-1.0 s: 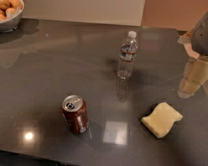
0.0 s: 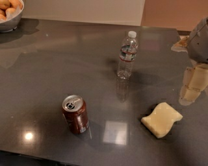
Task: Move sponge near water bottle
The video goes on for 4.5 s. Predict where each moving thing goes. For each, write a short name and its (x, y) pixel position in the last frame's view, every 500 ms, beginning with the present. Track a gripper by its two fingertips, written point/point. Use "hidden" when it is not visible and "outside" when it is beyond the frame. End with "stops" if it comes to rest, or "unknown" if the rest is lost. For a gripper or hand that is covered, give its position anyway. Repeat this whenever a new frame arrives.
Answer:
yellow sponge: (162, 120) (162, 120) (162, 120) (162, 120) (162, 120) (162, 121) (162, 121) (159, 105) (156, 88) (155, 81)
robot gripper: (172, 49)/(184, 104) (163, 64)/(185, 120) (157, 79)/(187, 135) (153, 89)/(185, 144) (150, 101)/(177, 144) (153, 107)/(173, 139) (155, 109)/(169, 132) (155, 95)/(163, 115) (154, 80)/(158, 97) (154, 74)/(156, 90)

